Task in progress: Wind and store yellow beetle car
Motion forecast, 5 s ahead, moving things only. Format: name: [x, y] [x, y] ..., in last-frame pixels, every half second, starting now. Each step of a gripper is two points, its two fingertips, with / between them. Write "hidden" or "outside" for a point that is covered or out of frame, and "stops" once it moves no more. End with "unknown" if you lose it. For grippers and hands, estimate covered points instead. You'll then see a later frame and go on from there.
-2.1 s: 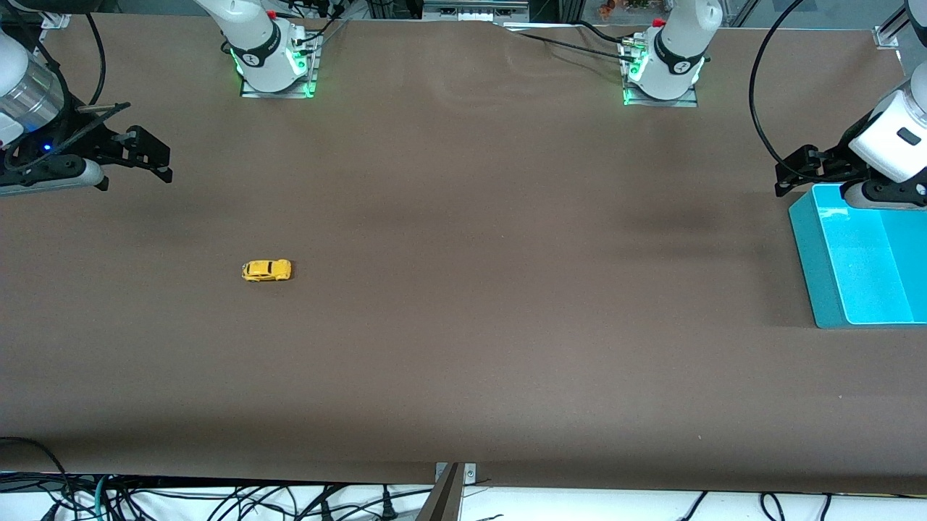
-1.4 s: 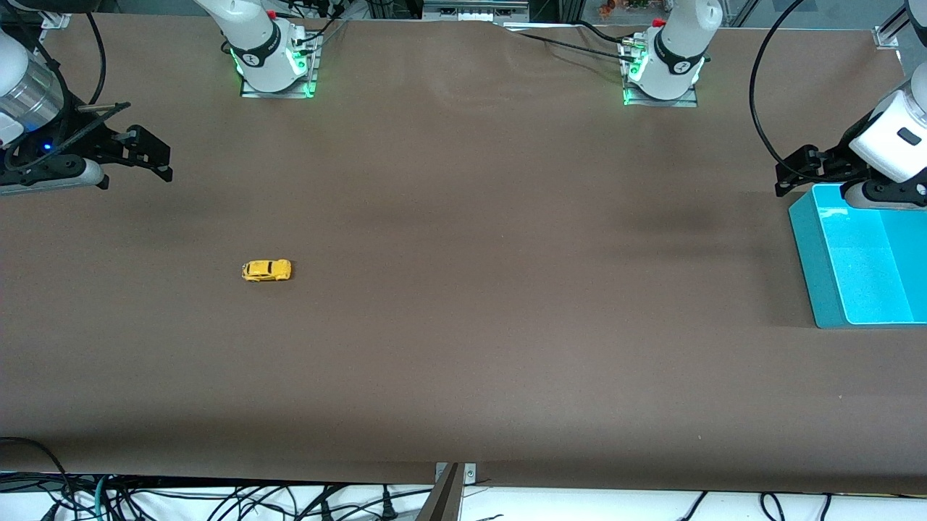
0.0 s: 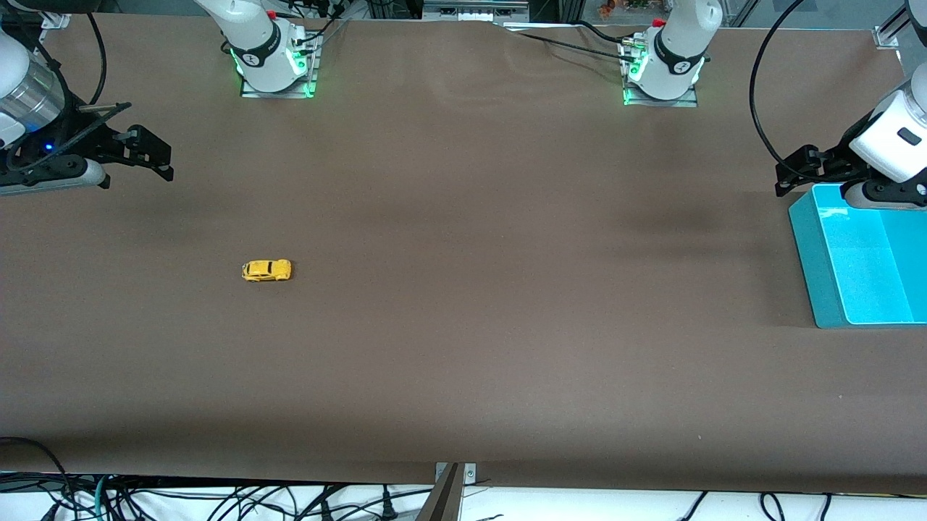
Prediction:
robot's right gripper: [110, 183]/[168, 176] [111, 183]/[169, 176] [117, 184]/[174, 173] [137, 207]/[191, 195] [180, 234]/[224, 211] [232, 257]/[260, 222] [248, 268]/[260, 230] [257, 279]/[265, 243] [259, 284]/[265, 250] [262, 278]/[264, 262] [262, 278]/[264, 262]

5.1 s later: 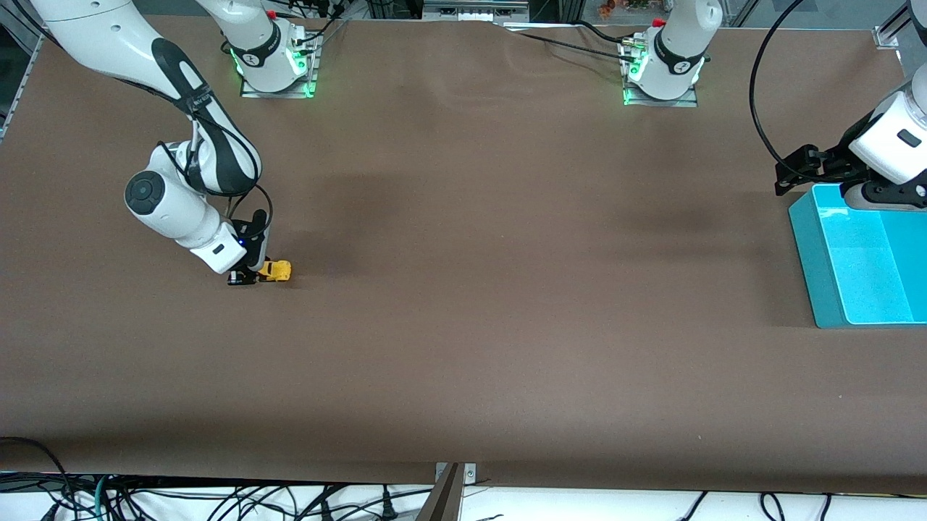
yellow beetle toy car: [267, 271] [258, 271] [245, 272] [224, 270] [202, 268] [189, 266] [185, 265] [233, 265] [383, 265] [533, 265] [623, 264]
robot's right gripper: [262, 278]/[264, 262] [254, 278]/[257, 262] [238, 278]/[241, 262] [220, 278]/[222, 262] [191, 276]/[194, 261] [173, 272]/[176, 257] [175, 274]/[179, 252] [183, 291]/[190, 255] [162, 292]/[176, 252] [140, 271]/[167, 227] [114, 233]/[159, 193]

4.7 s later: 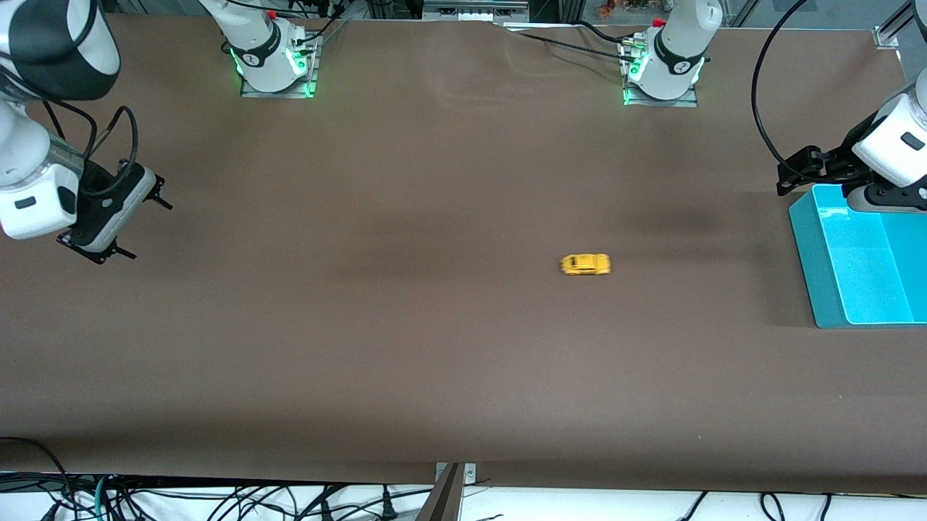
yellow beetle toy car: [585, 265] [655, 264] [695, 263] [698, 263] [698, 263] [698, 263] [698, 263] [698, 263] [699, 265] [723, 264] [796, 255]
robot's left gripper: [782, 189]/[841, 191] [786, 192]/[844, 195] [770, 204]/[823, 215] [747, 220]/[787, 249] [721, 232]/[742, 269] [707, 243]/[717, 279] [701, 245]/[709, 280] [693, 248]/[700, 280] [693, 256]/[697, 275] [711, 256]/[716, 275] [793, 243]/[798, 266]
robot's right gripper: [131, 253]/[165, 208] [89, 211]/[147, 181] [64, 188]/[125, 174] [83, 175]/[142, 167] [87, 174]/[145, 166] [78, 174]/[137, 166] [85, 170]/[143, 162] [94, 171]/[153, 161] [93, 171]/[152, 161] [87, 171]/[147, 162] [77, 169]/[139, 160]

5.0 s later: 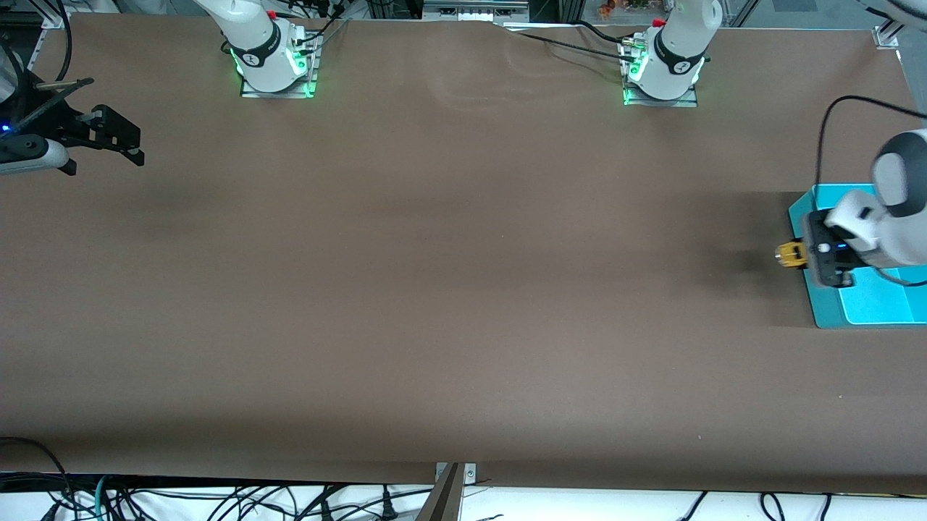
yellow beetle toy car: [801, 255] [840, 248] [867, 243] [852, 243] stops
robot's left gripper: [798, 242]/[803, 265] [877, 216]/[880, 239] [860, 234]/[863, 254] [847, 233]/[849, 258] [875, 227]/[880, 265] [897, 207]/[911, 251] [873, 204]/[901, 249] [823, 201]/[865, 242] [759, 188]/[812, 211] [774, 179]/[832, 187] [777, 181]/[835, 188]

